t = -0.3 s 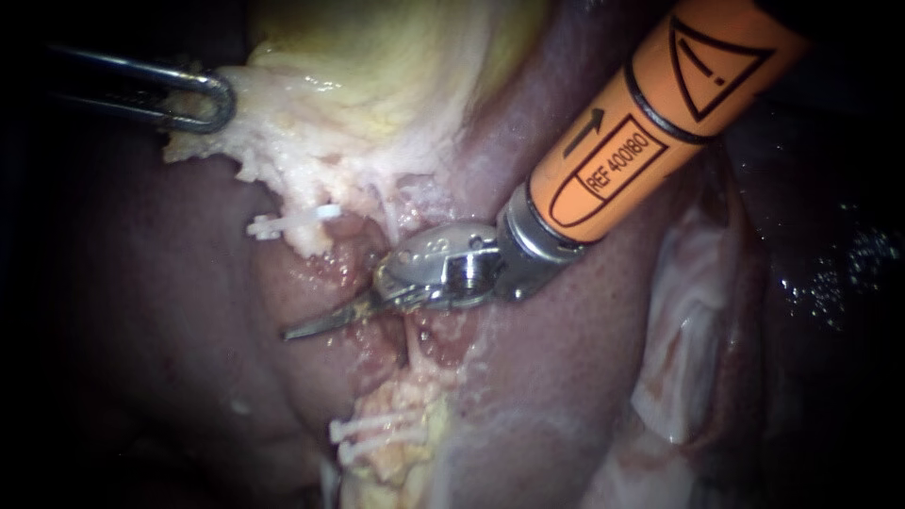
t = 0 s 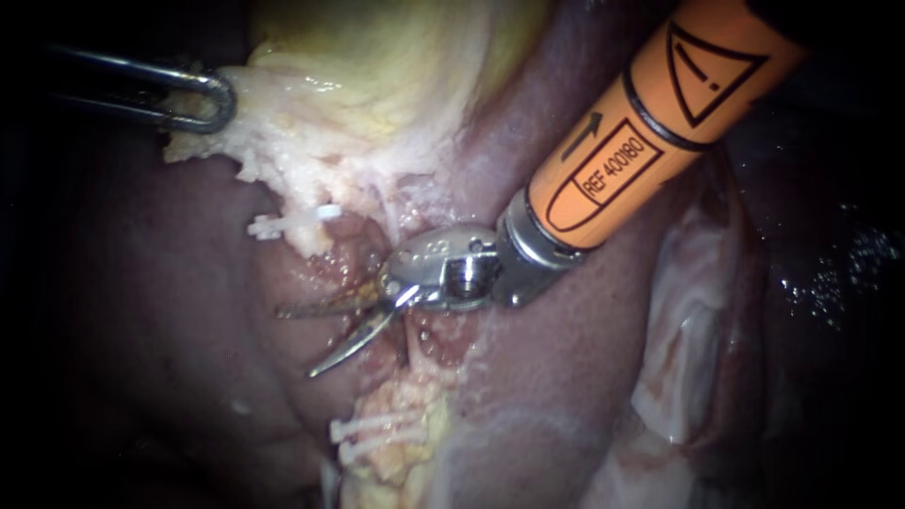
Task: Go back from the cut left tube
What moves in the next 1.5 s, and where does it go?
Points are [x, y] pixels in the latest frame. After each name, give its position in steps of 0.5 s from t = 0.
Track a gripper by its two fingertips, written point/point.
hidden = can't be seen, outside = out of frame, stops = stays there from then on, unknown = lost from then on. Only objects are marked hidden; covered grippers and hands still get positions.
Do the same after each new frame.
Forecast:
yellow-green gallbladder with clipped duct: [371, 91] [371, 91] [373, 91] [398, 97]
left gripper: [233, 102]/[226, 112] [235, 102]/[227, 112] [238, 103]/[231, 113] [282, 126]/[274, 135]
right gripper: [274, 312]/[307, 376] [372, 321]/[396, 394] [513, 274]/[521, 351] [552, 251]/[554, 330]

